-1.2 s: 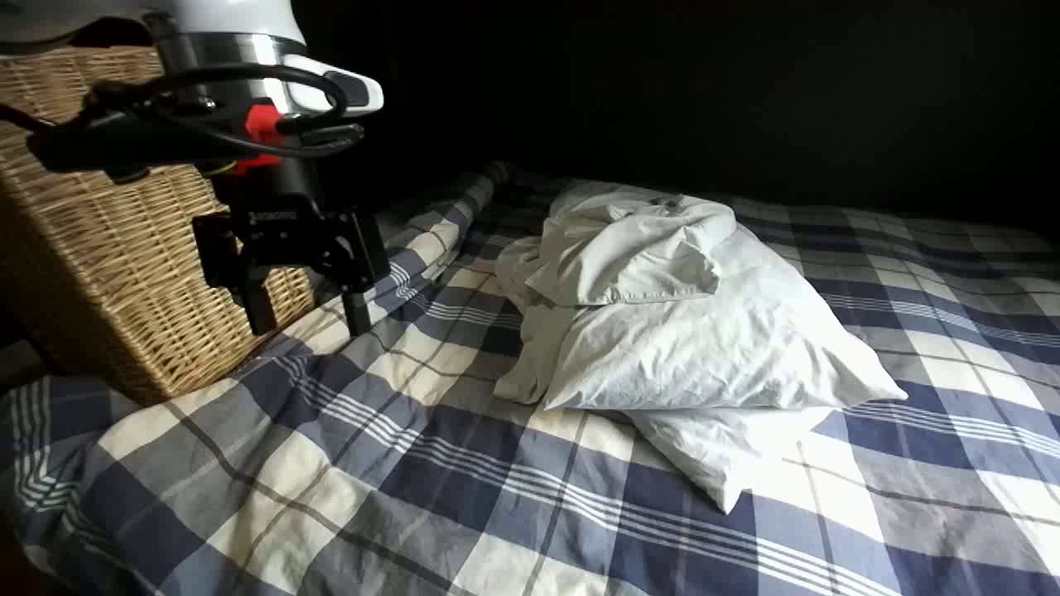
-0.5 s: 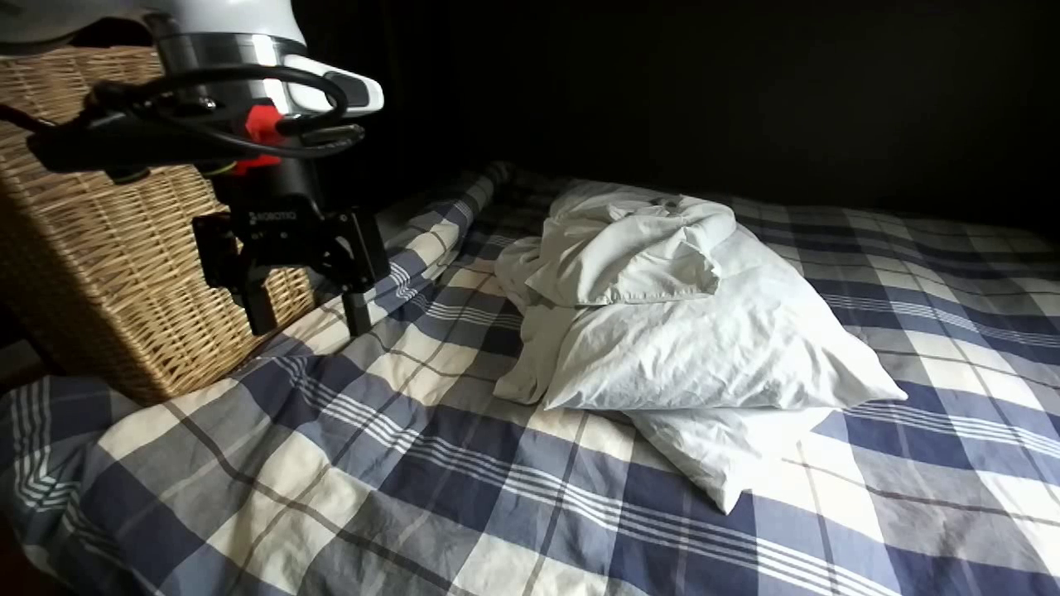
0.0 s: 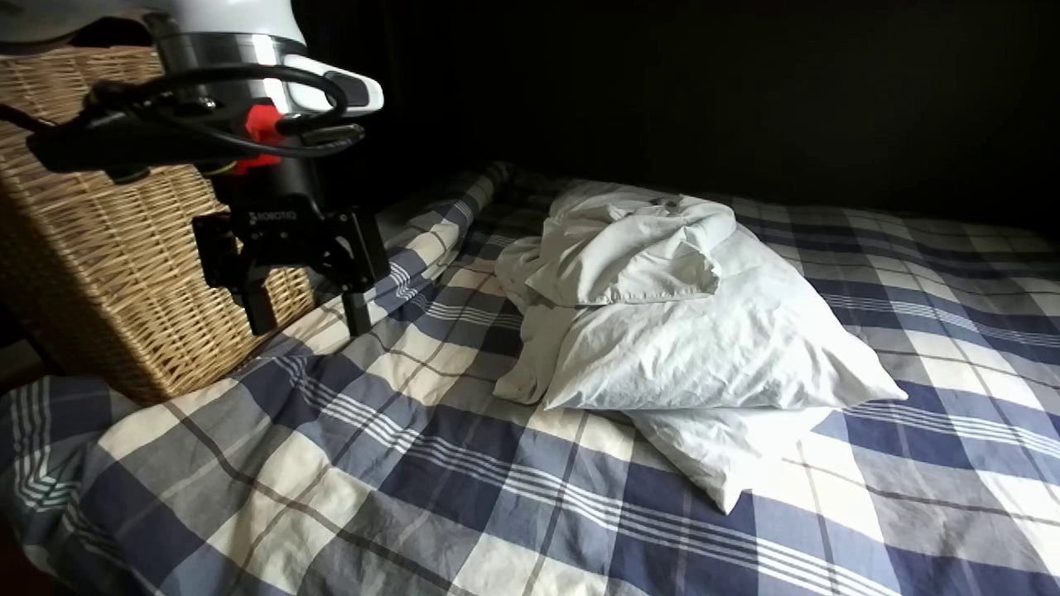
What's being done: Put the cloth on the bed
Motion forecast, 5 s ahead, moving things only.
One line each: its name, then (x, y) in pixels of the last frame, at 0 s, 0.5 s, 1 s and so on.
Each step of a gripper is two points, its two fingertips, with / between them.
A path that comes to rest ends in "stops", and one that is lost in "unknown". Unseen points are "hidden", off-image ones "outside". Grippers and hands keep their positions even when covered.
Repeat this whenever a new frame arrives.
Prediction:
light grey cloth: (609, 273) (609, 273) (609, 273) (609, 273) (609, 274) (609, 274) (608, 276) (605, 280) (601, 283) (560, 284) (476, 284)
gripper: (358, 332)/(270, 330) (388, 306)/(306, 307) (490, 275)/(427, 272) (556, 273)/(509, 260) (586, 257)/(550, 240) (603, 257)/(571, 239) (610, 267)/(586, 252) (602, 263)/(594, 259) (592, 261)/(591, 260) (553, 240)/(551, 240) (478, 213)/(474, 213)

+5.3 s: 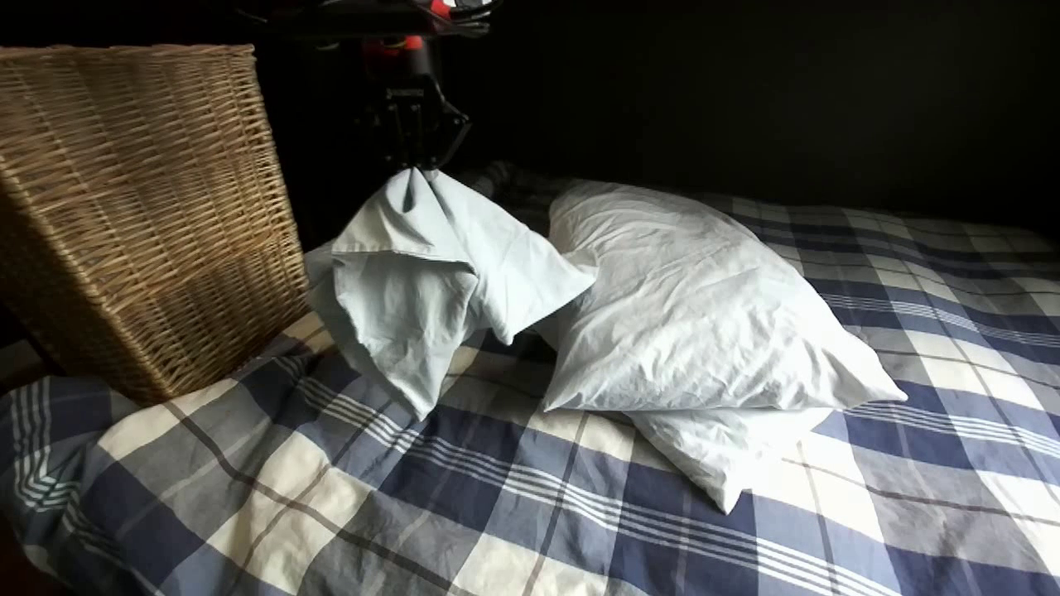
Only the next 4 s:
light grey cloth: (431, 283) (285, 333) (269, 386) (316, 396) (335, 399) (335, 407) (335, 413) (336, 408) (336, 404)
gripper: (422, 202)/(418, 202) (290, 198)/(284, 198) (267, 267)/(261, 267) (322, 293)/(318, 292) (371, 298)/(368, 297) (401, 327)/(398, 326) (418, 361)/(391, 351) (405, 309)/(350, 287) (399, 239)/(336, 215)

